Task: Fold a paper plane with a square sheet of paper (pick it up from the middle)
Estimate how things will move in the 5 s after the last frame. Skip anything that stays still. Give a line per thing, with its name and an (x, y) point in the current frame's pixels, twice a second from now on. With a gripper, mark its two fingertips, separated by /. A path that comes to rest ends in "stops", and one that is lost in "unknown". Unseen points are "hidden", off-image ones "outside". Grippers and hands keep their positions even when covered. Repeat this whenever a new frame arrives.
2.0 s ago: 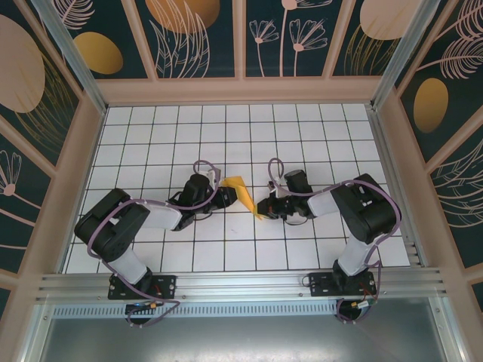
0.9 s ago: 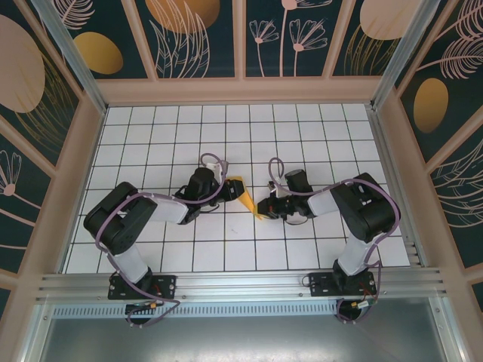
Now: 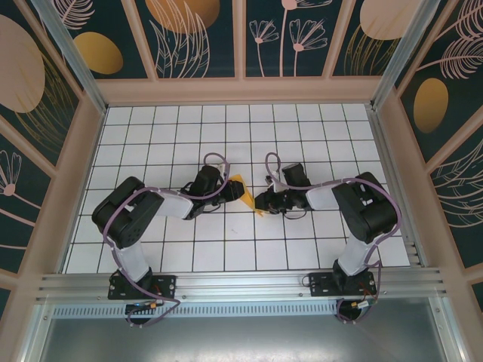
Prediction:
robot's right gripper: (253, 206)/(256, 208) (249, 195)/(253, 196) (247, 199)/(251, 199) (248, 199)/(249, 199) (248, 204)/(248, 204) stops

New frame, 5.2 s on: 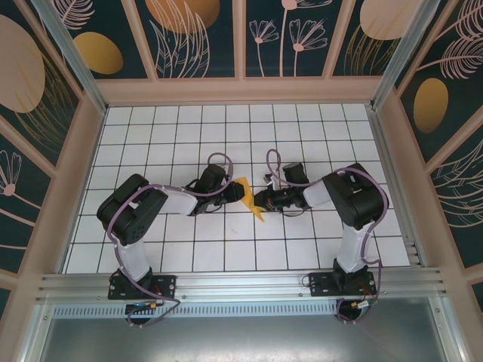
robot's right gripper: (251, 204)/(251, 205) (253, 204)/(256, 206) (257, 210)/(258, 211) (258, 206)/(259, 207) (258, 200)/(263, 201) (248, 200)/(252, 200) (252, 207)/(255, 207) (253, 210)/(256, 210) (255, 213)/(258, 213) (259, 218)/(262, 218) (260, 209)/(264, 209)

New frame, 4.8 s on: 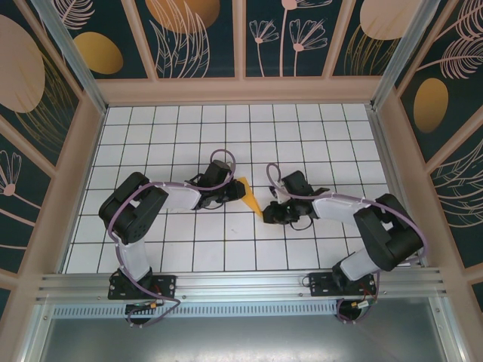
robot's left gripper: (238, 192)/(243, 191) (239, 192)/(243, 191) (238, 191)/(243, 190) (228, 183)/(233, 182) (220, 171)/(226, 170) (236, 183)/(241, 182) (238, 184)/(243, 183) stops
robot's right gripper: (263, 220)/(267, 220) (252, 209)/(255, 209) (255, 211)/(258, 211) (255, 211)/(258, 211) (255, 211)/(258, 211) (255, 206)/(260, 207) (250, 196)/(256, 197) (250, 200)/(254, 200) stops

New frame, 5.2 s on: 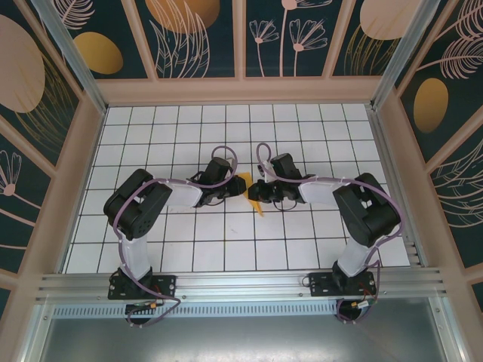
robot's left gripper: (240, 187)/(244, 186) (240, 186)/(244, 186) (240, 186)/(244, 186) (240, 187)/(244, 186) (240, 183)/(246, 182) (234, 176)/(247, 173) (238, 198)/(247, 195) (243, 190)/(244, 190) (238, 187)/(239, 187) (231, 198)/(232, 198) (231, 199)/(232, 199)
robot's right gripper: (247, 196)/(250, 196) (248, 204)/(250, 205) (256, 216)/(259, 217) (261, 222)/(263, 222) (266, 217)/(272, 218) (277, 190)/(291, 195) (278, 190)/(295, 196) (276, 188)/(293, 194) (270, 182)/(285, 187) (247, 190)/(259, 191) (241, 199)/(250, 198)

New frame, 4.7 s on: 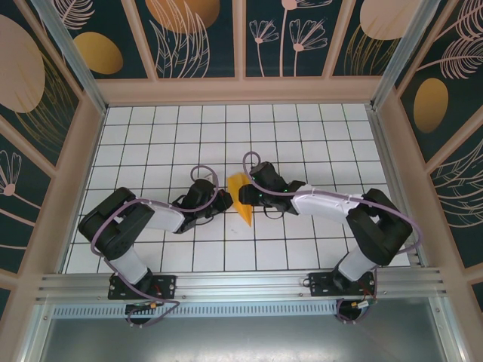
orange paper plane: (241, 195) (241, 195) (241, 195) (244, 185) (246, 177) (245, 171) (244, 167) stops
robot's left gripper: (231, 199)/(232, 199) (231, 199)/(232, 199) (224, 198)/(228, 196) (200, 195)/(213, 189) (172, 195)/(195, 184) (166, 191)/(191, 180) (139, 165)/(166, 153) (119, 178)/(145, 168) (126, 168)/(153, 162) (127, 165)/(154, 160) (124, 168)/(151, 162)
robot's right gripper: (243, 195)/(254, 195) (241, 201)/(251, 201) (241, 204)/(247, 203) (242, 202)/(243, 202) (254, 174)/(255, 174) (242, 174)/(251, 174) (289, 127)/(312, 133) (345, 158)/(368, 169) (337, 159)/(360, 167) (330, 160)/(353, 166) (328, 161)/(353, 166)

